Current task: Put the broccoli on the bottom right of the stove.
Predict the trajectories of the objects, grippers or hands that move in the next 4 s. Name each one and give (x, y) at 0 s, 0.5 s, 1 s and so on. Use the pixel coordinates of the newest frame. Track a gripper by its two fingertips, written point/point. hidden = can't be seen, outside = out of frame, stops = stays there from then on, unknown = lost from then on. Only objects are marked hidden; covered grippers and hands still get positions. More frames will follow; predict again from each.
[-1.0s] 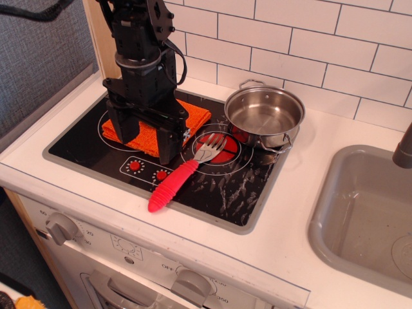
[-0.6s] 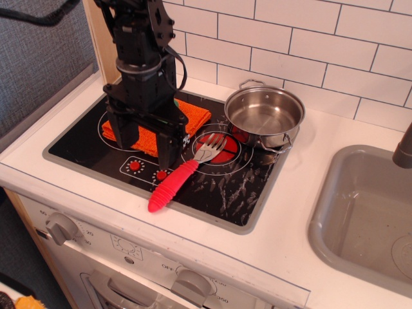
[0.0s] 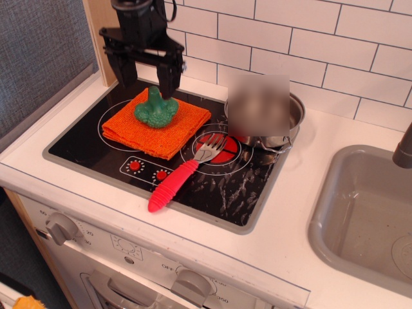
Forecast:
green toy broccoli: (156, 109) (156, 109) (157, 112) (147, 109) (174, 129) (210, 156) (231, 174) (231, 178) (231, 178)
black robot gripper: (128, 86)/(167, 97) (133, 97)/(170, 107) (143, 108)/(162, 112) (132, 104)/(151, 108) (159, 124)/(178, 129) (196, 149)/(215, 158) (218, 167)/(236, 178) (196, 143)/(234, 162) (149, 101)/(194, 117)

